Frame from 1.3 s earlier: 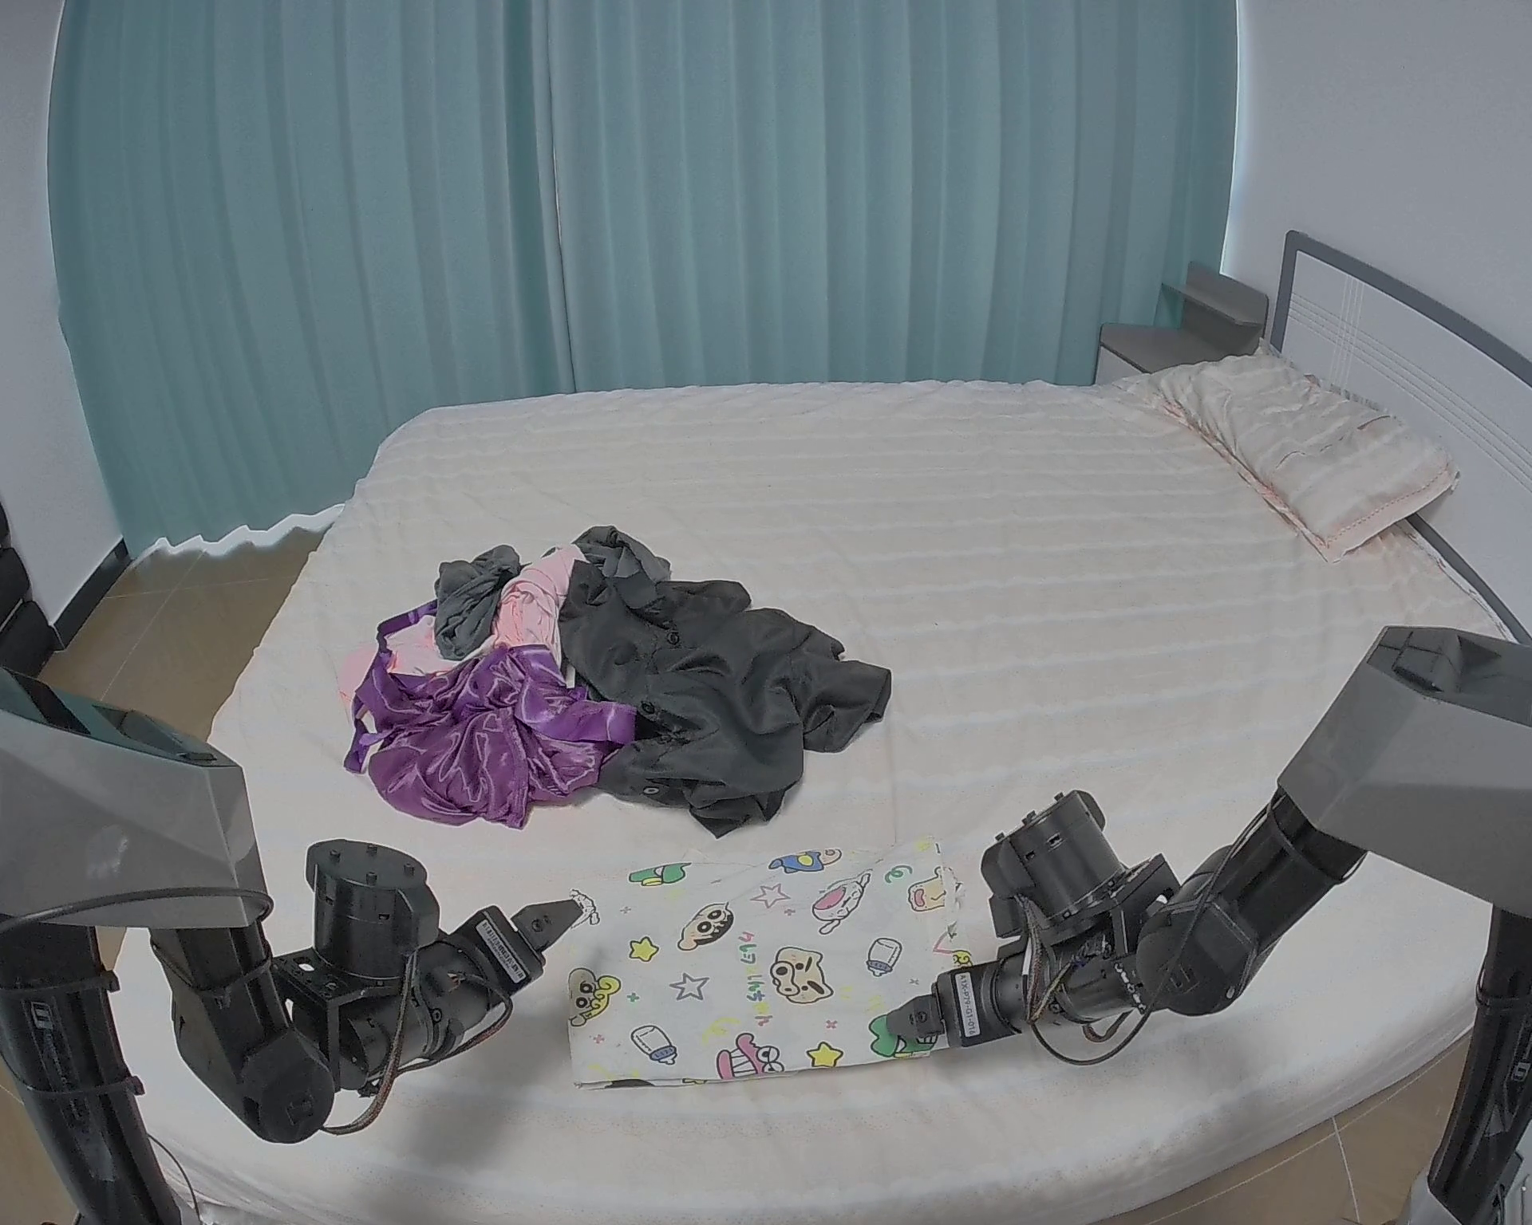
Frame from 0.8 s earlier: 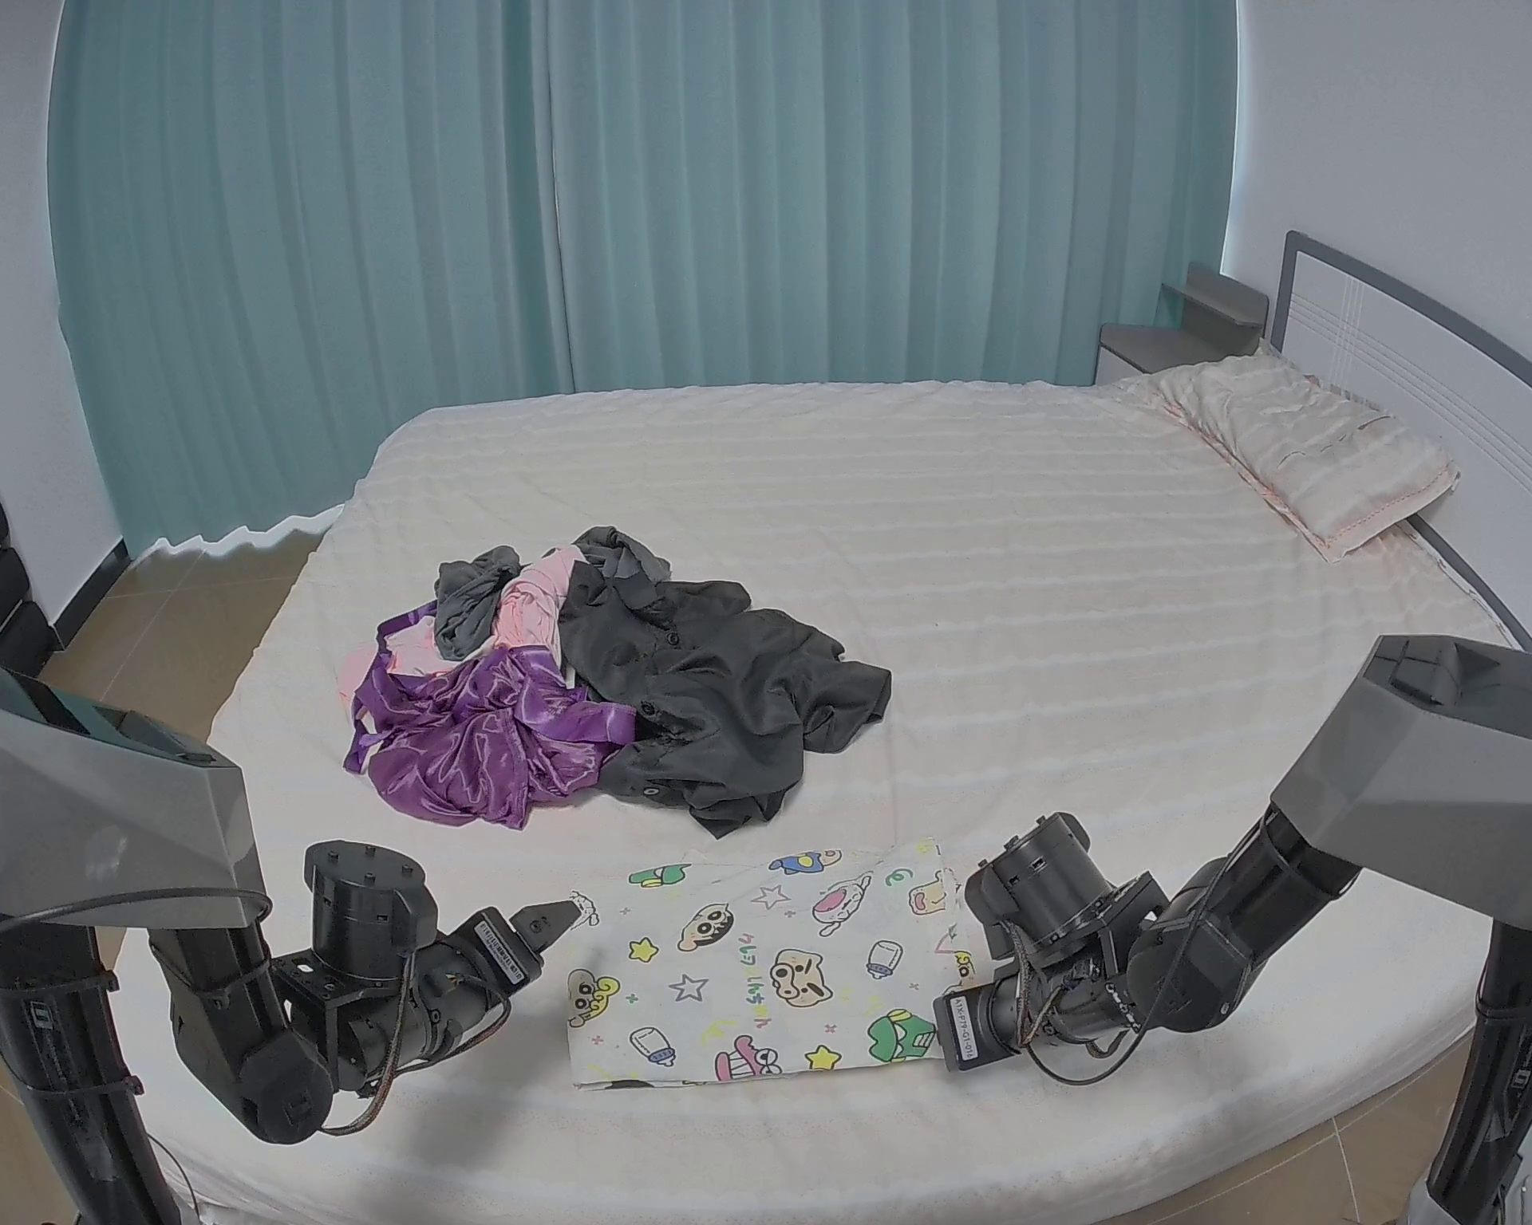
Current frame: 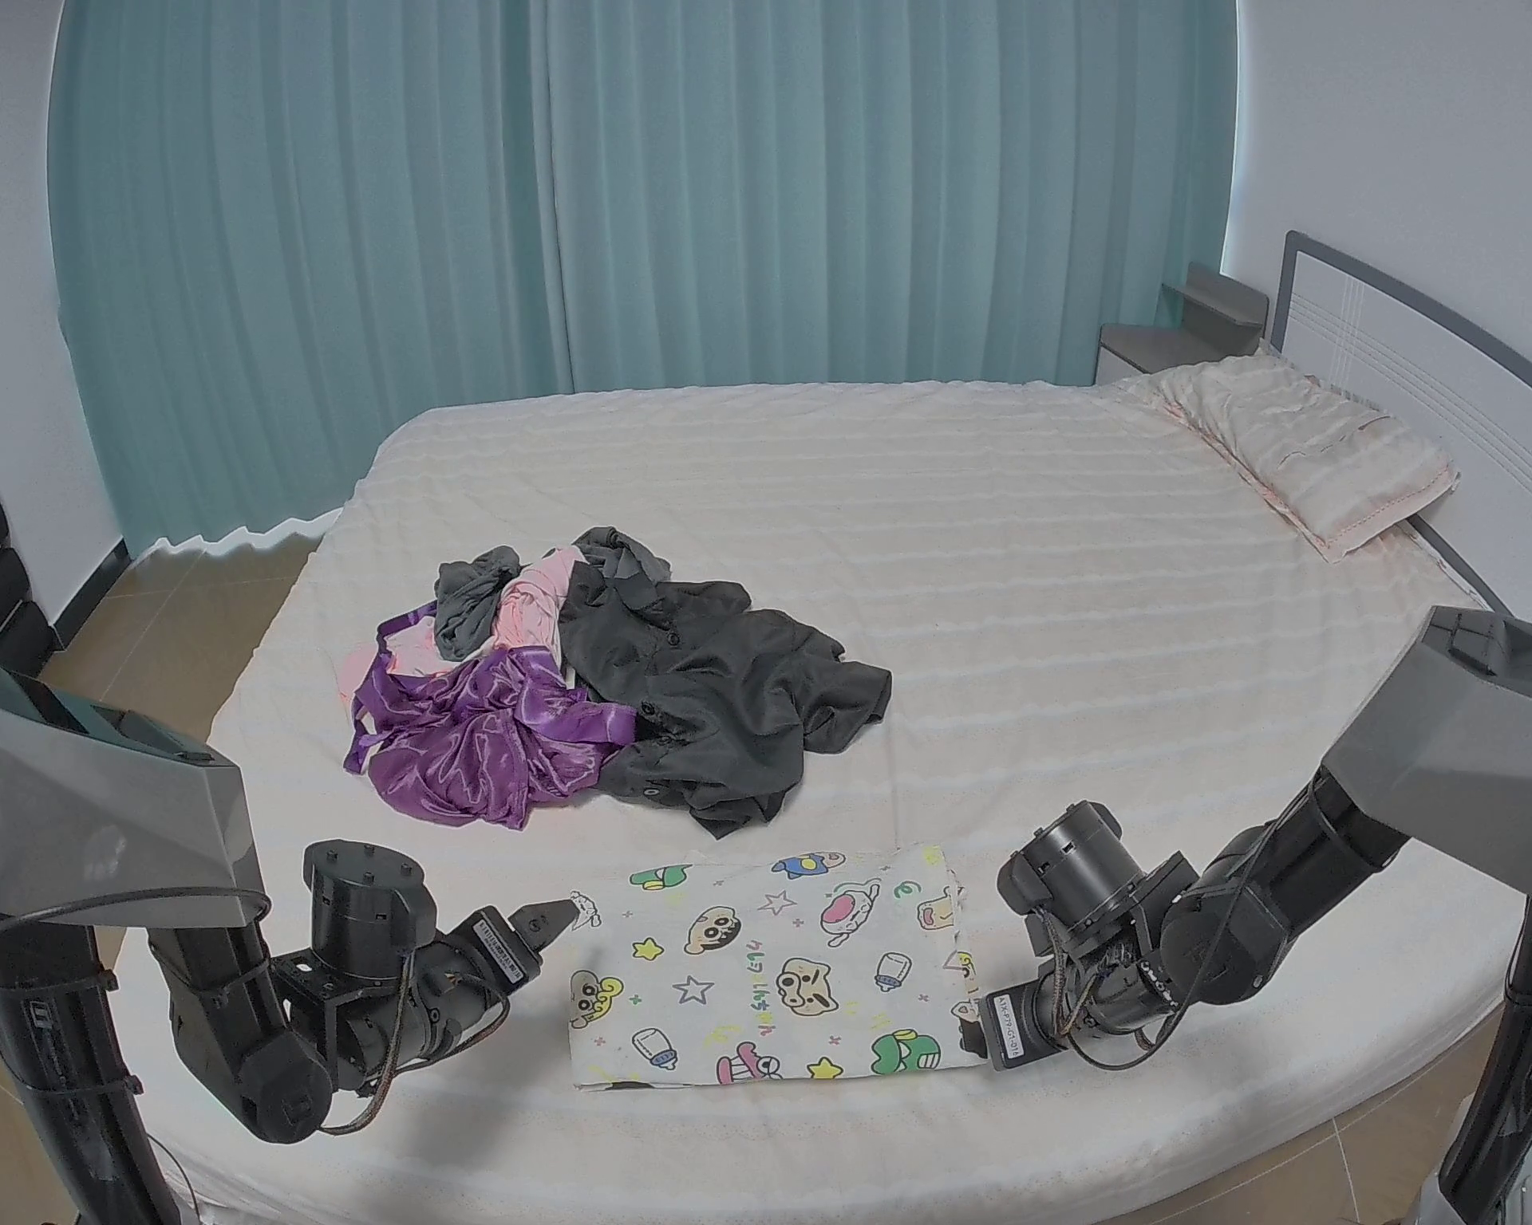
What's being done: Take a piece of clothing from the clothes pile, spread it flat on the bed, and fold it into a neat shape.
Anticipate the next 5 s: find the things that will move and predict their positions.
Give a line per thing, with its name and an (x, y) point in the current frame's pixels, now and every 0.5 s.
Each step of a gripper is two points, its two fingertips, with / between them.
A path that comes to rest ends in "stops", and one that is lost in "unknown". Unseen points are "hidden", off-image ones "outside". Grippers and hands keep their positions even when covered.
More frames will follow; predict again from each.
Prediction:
robot's left gripper: (487, 974)/(569, 911) (487, 975)/(570, 913) (488, 976)/(570, 914) (488, 980)/(571, 919) (488, 979)/(571, 917) (488, 979)/(570, 918) (487, 976)/(569, 914) (423, 878)/(495, 804) (233, 771)/(311, 696) (16, 826)/(89, 792) (72, 1013)/(182, 1071)
robot's right gripper: (1009, 1032)/(1015, 1030) (882, 914)/(995, 915) (833, 854)/(935, 874) (857, 851)/(957, 872) (916, 857)/(924, 858) (945, 855)/(950, 856) (926, 819)/(997, 840) (1040, 691)/(1140, 742) (1301, 693)/(1387, 732) (1470, 869)/outside (1443, 1022)/(1524, 958)

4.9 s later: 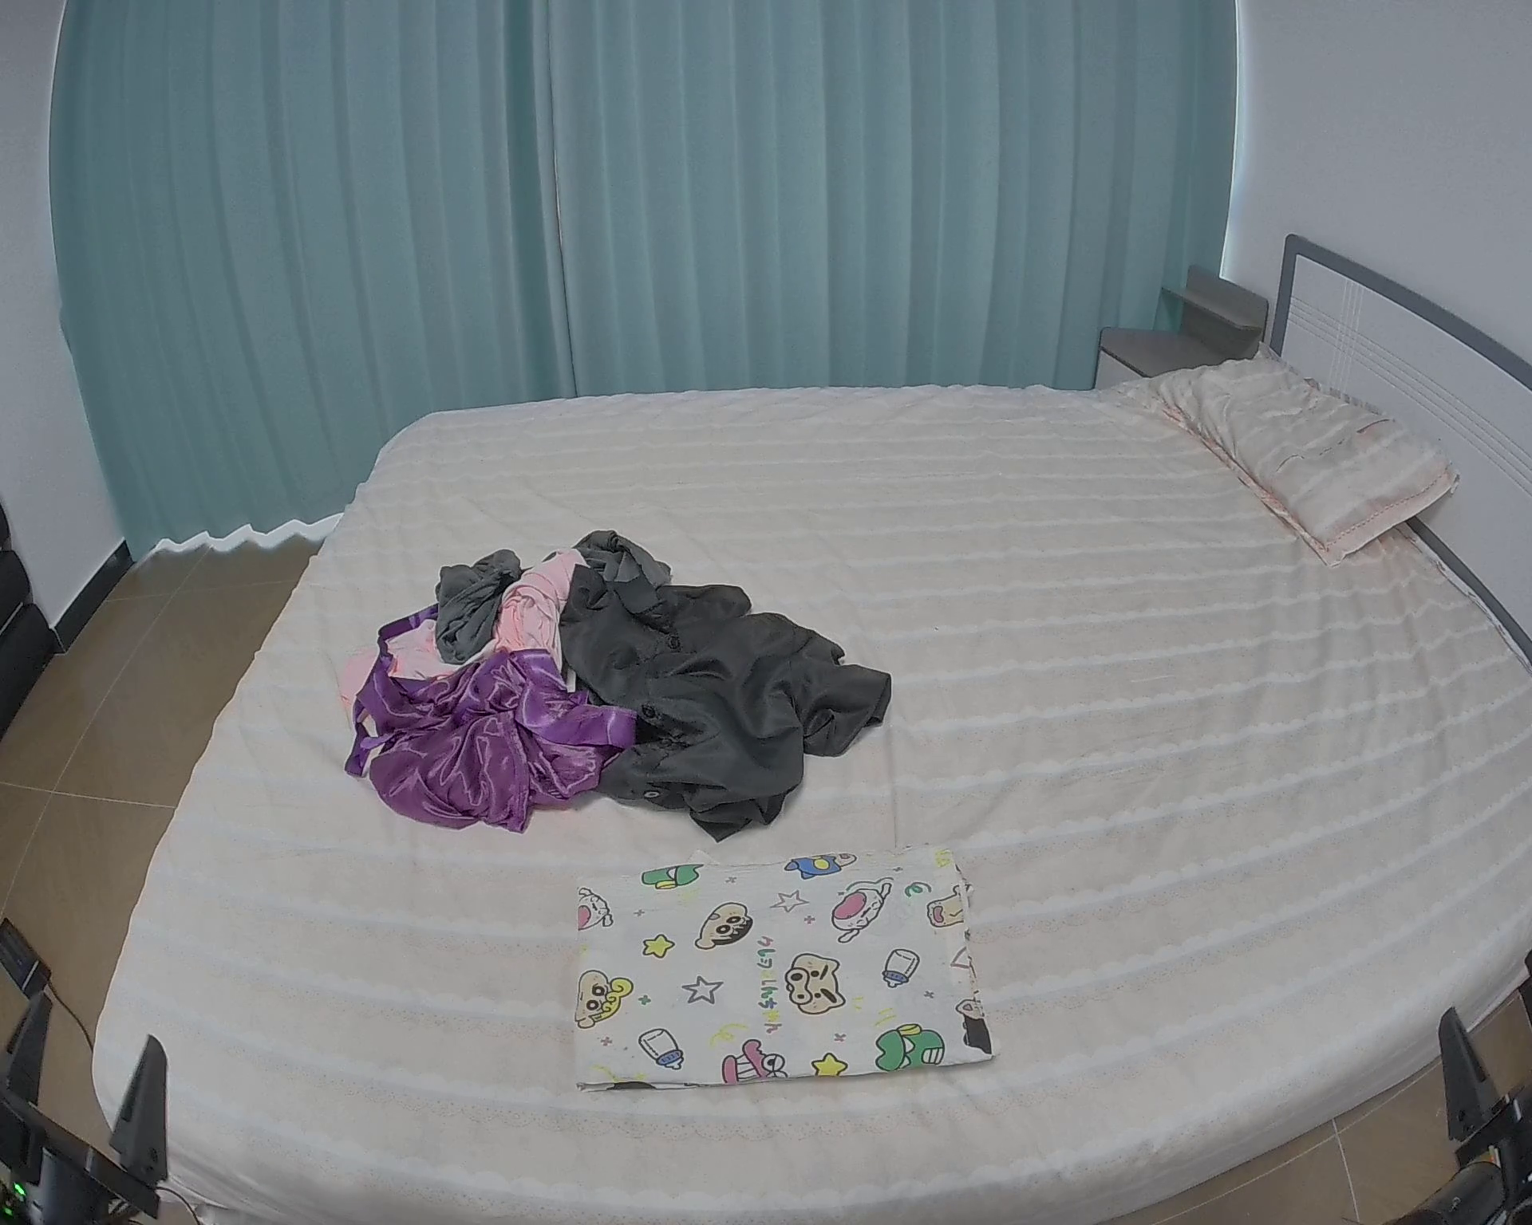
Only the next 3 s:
robot's left gripper: (44, 995)/(146, 1032) (75, 1020)/(188, 1084) stops
robot's right gripper: (1453, 1004)/(1530, 951) (1475, 995)/outside (1433, 1039)/(1519, 975) stops

